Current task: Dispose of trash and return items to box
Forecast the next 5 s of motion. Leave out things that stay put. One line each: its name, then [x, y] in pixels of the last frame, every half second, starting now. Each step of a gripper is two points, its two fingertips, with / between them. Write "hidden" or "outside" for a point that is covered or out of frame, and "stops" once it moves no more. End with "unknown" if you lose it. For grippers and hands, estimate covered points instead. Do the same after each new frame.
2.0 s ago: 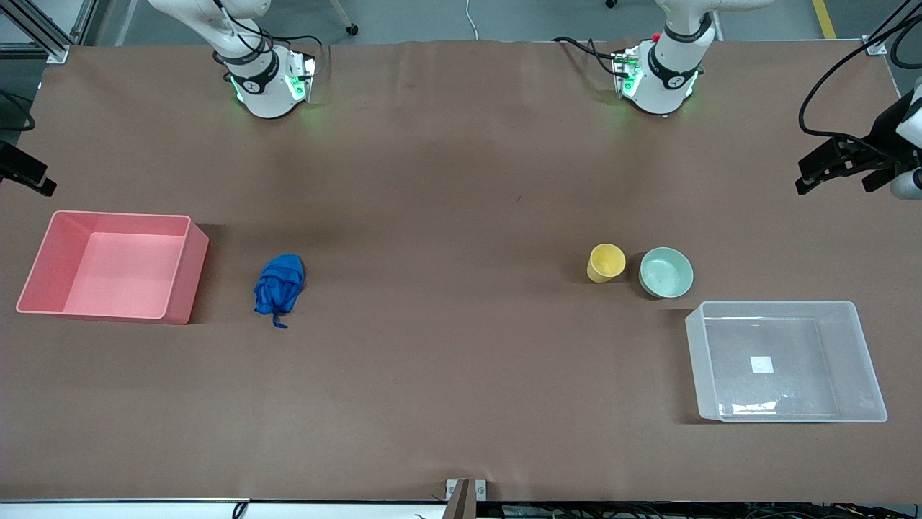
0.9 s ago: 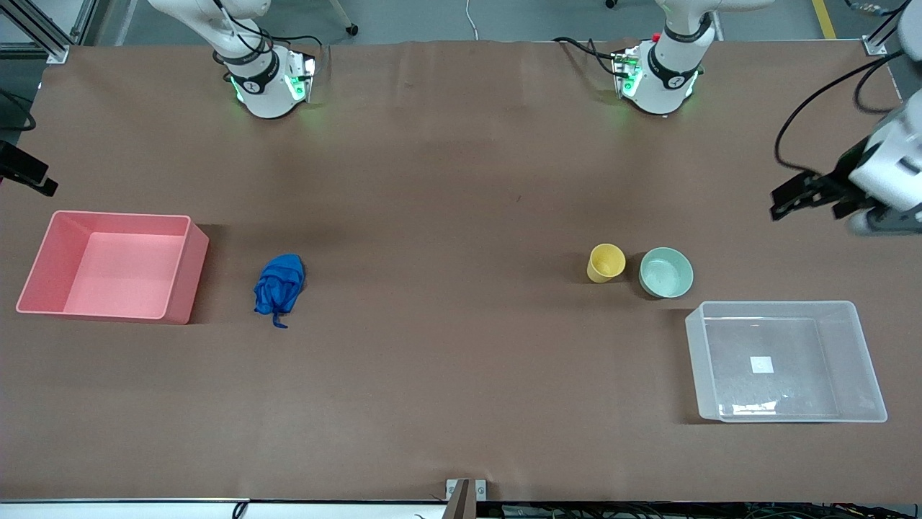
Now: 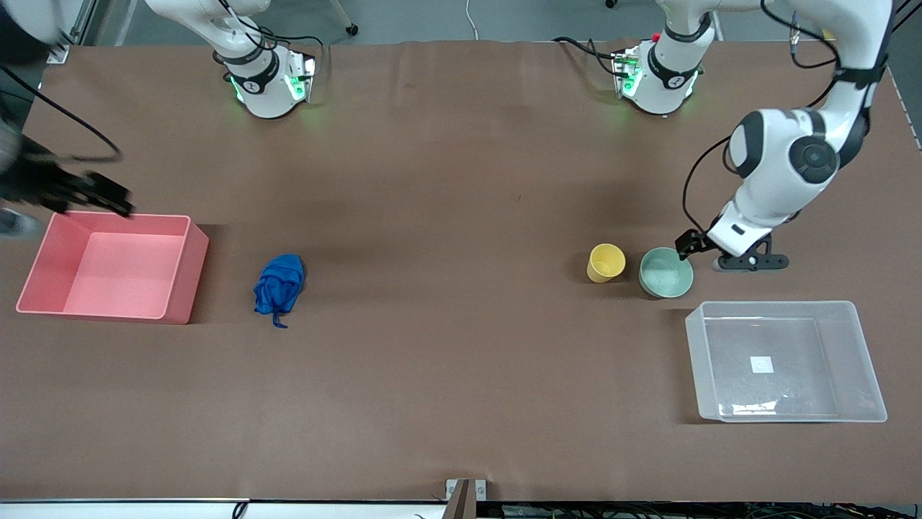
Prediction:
blue cloth: [279, 285] [279, 285] [279, 285] [283, 287] [257, 270] [205, 265] [147, 265] [142, 273] stops
green bowl: [666, 272] [666, 272] [664, 274] [681, 267] [727, 303] [745, 330] [751, 351] stops
robot's left gripper: [683, 258]/[722, 257] [667, 276]/[700, 276] [678, 280]/[684, 280] [698, 268]/[700, 268] [750, 303]/[752, 303] [782, 347]/[784, 347] [771, 356]/[773, 356] [769, 364]/[788, 362] [789, 329]/[838, 332] [693, 269]/[736, 279] [632, 258]/[667, 271]
robot's right gripper: [70, 210]/[129, 213] [212, 282]/[257, 282] [247, 288]/[285, 287] [274, 288]/[293, 289] [255, 274]/[260, 275] [110, 244]/[116, 244] [101, 258]/[106, 258] [114, 265]/[131, 266] [65, 253]/[112, 258] [42, 195]/[97, 206] outside/[55, 177]

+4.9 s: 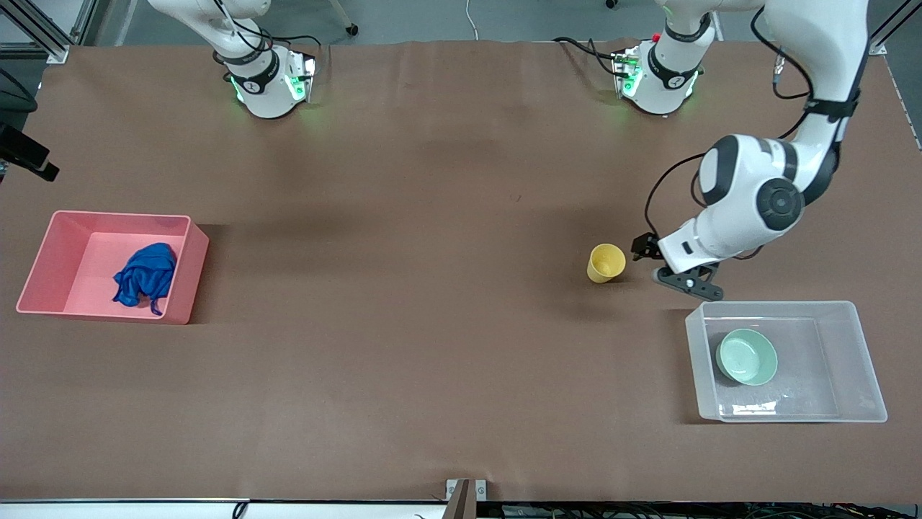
yellow cup: [606, 262] [605, 262] [613, 261] [684, 278] [759, 319] [758, 333] [757, 346] stops
robot's left gripper: [636, 258]/[672, 271] [617, 265]/[634, 272] [620, 270]/[622, 271] [705, 289]/[707, 289] [775, 329]/[777, 329] [764, 339]/[767, 340] [759, 343]/[780, 347] [784, 354]/[817, 361] [807, 288]/[863, 294] [804, 223]/[861, 226] [832, 198]/[898, 199]

